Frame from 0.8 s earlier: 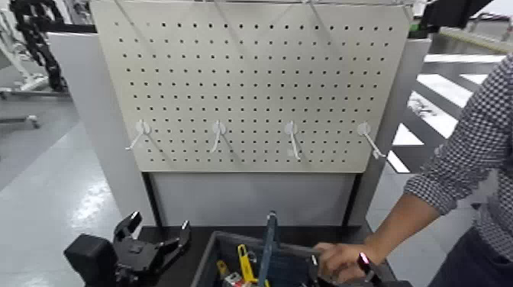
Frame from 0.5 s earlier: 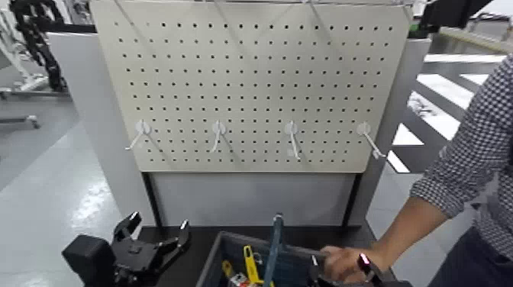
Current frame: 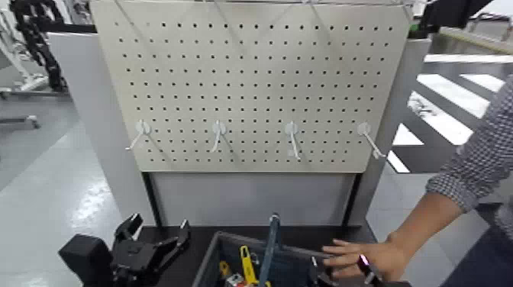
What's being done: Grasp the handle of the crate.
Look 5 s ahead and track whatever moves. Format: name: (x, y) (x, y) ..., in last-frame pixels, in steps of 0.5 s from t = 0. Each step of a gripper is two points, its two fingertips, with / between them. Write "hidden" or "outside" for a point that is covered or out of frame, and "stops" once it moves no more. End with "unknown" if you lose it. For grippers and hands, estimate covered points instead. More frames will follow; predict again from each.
robot's left gripper: (141, 216)/(188, 221) (181, 208)/(215, 214) (212, 222)/(232, 216) (241, 242)/(247, 226) (260, 246)/(259, 224) (265, 247)/(262, 221) (274, 252)/(270, 225) (286, 249)/(284, 234) (290, 246)/(290, 245) (290, 252)/(290, 251) (292, 250)/(292, 249)

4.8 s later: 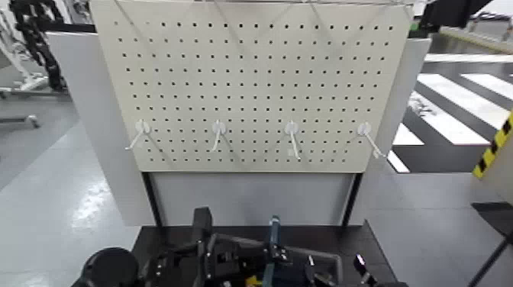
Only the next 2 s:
gray tool crate with blue handle: (267, 272) (261, 274) (255, 277) (251, 279) (248, 280)
robot's left gripper: (292, 254)/(292, 252) (290, 247)/(290, 246) (288, 255)/(288, 254) (284, 260)/(284, 259) (278, 259)/(278, 258)

